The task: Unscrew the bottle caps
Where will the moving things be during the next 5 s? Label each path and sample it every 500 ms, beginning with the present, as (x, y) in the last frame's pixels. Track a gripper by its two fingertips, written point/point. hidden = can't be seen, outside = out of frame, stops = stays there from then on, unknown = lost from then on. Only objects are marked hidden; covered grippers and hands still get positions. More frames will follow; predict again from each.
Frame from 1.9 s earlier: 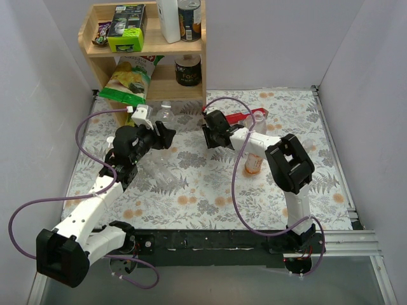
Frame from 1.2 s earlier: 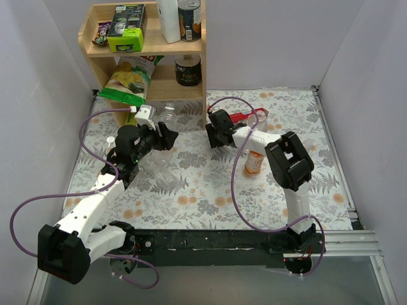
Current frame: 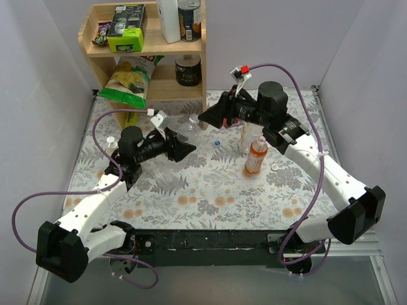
clear plastic bottle: (180, 143) (187, 147) (187, 147) (204, 131) (205, 130) (202, 134) (202, 134) (201, 132) (198, 128) stops
robot's left gripper: (189, 139)/(196, 146) (194, 143)/(200, 151) (192, 142)/(199, 150) (182, 136)/(198, 146) (152, 135)/(171, 130) (152, 134)/(171, 130) (153, 134)/(172, 130) (153, 134)/(172, 129) (151, 129)/(170, 125) (141, 122)/(162, 118) (136, 122)/(157, 117)
robot's right gripper: (199, 115)/(207, 110) (193, 122)/(198, 119) (194, 122)/(195, 121) (214, 113)/(218, 110) (200, 118)/(204, 115) (196, 122)/(200, 119) (195, 122)/(203, 116) (193, 122)/(206, 113) (178, 126)/(194, 113) (171, 161)/(186, 147) (159, 173)/(172, 159)

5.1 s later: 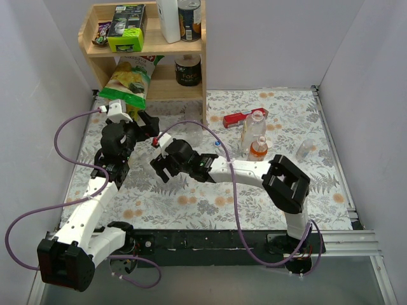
clear plastic bottle: (157, 170) (167, 159) (179, 146) (196, 128) (208, 121) (205, 124) (205, 127) (214, 150) (215, 157) (217, 159) (221, 172)
blue and white bottle cap: (141, 153) (151, 140) (164, 125) (185, 105) (199, 92) (197, 99) (200, 102) (215, 123) (220, 129) (222, 132) (227, 144)
robot's left gripper: (136, 122)/(157, 117) (134, 124)/(155, 118) (138, 123)/(159, 119) (164, 105)/(179, 108) (198, 125)/(205, 132) (205, 125)/(213, 128) (211, 127)/(216, 130) (217, 148)/(222, 158) (218, 150)/(224, 161) (219, 152)/(225, 164) (228, 169)/(228, 182)
robot's right gripper: (157, 173)/(170, 159) (153, 178)/(165, 164) (166, 182)/(175, 173) (196, 146)/(209, 140) (202, 139)/(215, 133) (201, 146)/(214, 140) (201, 150)/(217, 142) (218, 121)/(233, 113) (210, 134)/(220, 128) (215, 134)/(220, 130) (221, 152)/(220, 144)

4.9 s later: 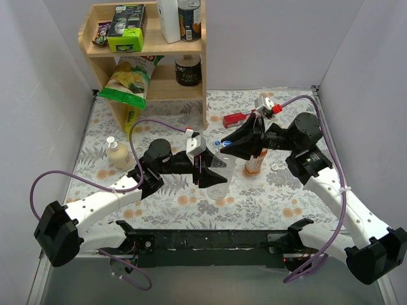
clear plastic bottle: (221, 172) (220, 167) (215, 153) (214, 152) (215, 152) (215, 153) (216, 155) (218, 161) (223, 166) (221, 158) (219, 156)
blue and white bottle cap: (226, 144) (225, 139) (218, 124) (218, 123) (219, 124) (218, 124) (218, 125) (219, 132) (221, 139) (218, 131) (217, 129)
robot's left gripper: (227, 167)/(228, 180) (224, 159)/(227, 170) (216, 147)/(224, 155) (215, 147)/(224, 155) (217, 148)/(225, 156) (216, 149)/(225, 156) (215, 149)/(224, 156) (222, 157)/(227, 167) (227, 165)/(229, 176) (221, 151)/(228, 161) (219, 151)/(227, 160)
robot's right gripper: (220, 149)/(220, 142) (223, 157)/(222, 139) (221, 134)/(229, 127) (215, 129)/(225, 123) (213, 129)/(223, 124) (211, 128)/(220, 123) (214, 126)/(219, 123) (220, 135)/(222, 131) (226, 141)/(226, 138) (222, 132)/(229, 124) (209, 132)/(218, 124)

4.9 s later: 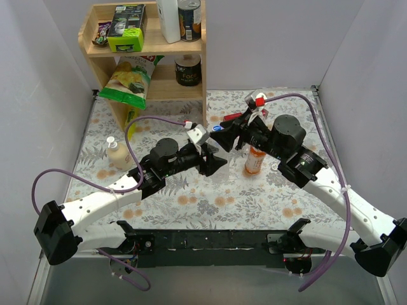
clear plastic bottle: (219, 156) (219, 155) (221, 158) (223, 165) (225, 177) (225, 179) (222, 157) (221, 156) (220, 157) (221, 160) (225, 176)
blue and white bottle cap: (217, 129) (216, 128) hidden (222, 139) (225, 146) (228, 148) (221, 130) (221, 129) hidden hidden (227, 146)
robot's left gripper: (220, 151)/(227, 160) (219, 151)/(227, 160) (219, 152)/(227, 161) (225, 158)/(230, 169) (232, 182)/(228, 194) (233, 174)/(232, 186) (223, 153)/(230, 162) (221, 153)/(229, 161) (221, 153)/(229, 162) (221, 154)/(229, 162) (231, 173)/(232, 184)
robot's right gripper: (210, 132)/(220, 124) (209, 129)/(217, 123) (209, 130)/(214, 125) (214, 136)/(216, 130) (220, 157)/(217, 149) (226, 150)/(223, 132) (221, 130)/(230, 119) (214, 132)/(225, 123) (212, 130)/(221, 123) (212, 131)/(217, 127) (221, 150)/(220, 144)

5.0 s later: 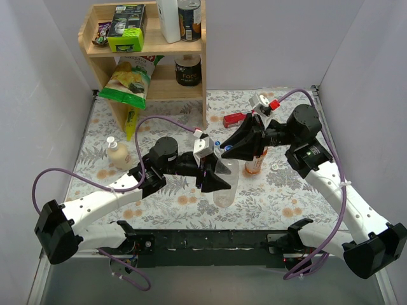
clear plastic bottle: (226, 178) (227, 183) (223, 164) (219, 157) (218, 156) (219, 162) (222, 182) (227, 178) (222, 158) (220, 155) (219, 155)
blue and white bottle cap: (228, 148) (233, 154) (225, 137) (222, 130) (220, 128) (222, 134) (227, 155) (230, 151) (222, 131) (220, 128) (219, 127)
robot's left gripper: (232, 175)/(232, 187) (233, 184)/(231, 195) (226, 158)/(232, 168) (219, 152)/(227, 161) (219, 152)/(227, 160) (223, 154)/(230, 163) (232, 185)/(228, 197) (233, 176)/(232, 189) (222, 152)/(229, 161) stops
robot's right gripper: (221, 153)/(220, 146) (227, 165)/(222, 153) (228, 130)/(235, 118) (215, 134)/(225, 127) (213, 132)/(221, 127) (218, 132)/(221, 128) (226, 163)/(223, 156) (228, 164)/(223, 140) (226, 132)/(234, 124) (215, 131)/(225, 124) (212, 132)/(221, 125)

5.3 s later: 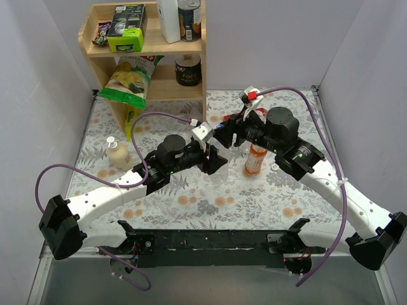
clear plastic bottle: (219, 155) (222, 159) (223, 167) (219, 172) (217, 158) (214, 149) (217, 152) (220, 155) (223, 157) (202, 143) (179, 127)
blue and white bottle cap: (219, 127) hidden (224, 138) (232, 145) (227, 130) (221, 119) (226, 123) hidden hidden hidden hidden
robot's left gripper: (220, 152)/(228, 160) (221, 153)/(229, 161) (228, 165)/(228, 177) (226, 171)/(223, 182) (221, 151)/(225, 160) (215, 145)/(222, 152) (219, 149)/(227, 157) (222, 152)/(229, 160) (224, 154)/(230, 163) (218, 151)/(226, 159) (173, 124)/(184, 127)
robot's right gripper: (210, 132)/(219, 125) (210, 129)/(215, 125) (216, 145)/(216, 138) (230, 160)/(225, 139) (232, 134)/(239, 119) (221, 128)/(230, 123) (218, 128)/(227, 123) (217, 128)/(225, 123) (218, 126)/(223, 123) (229, 103)/(235, 100) (208, 156)/(214, 152)

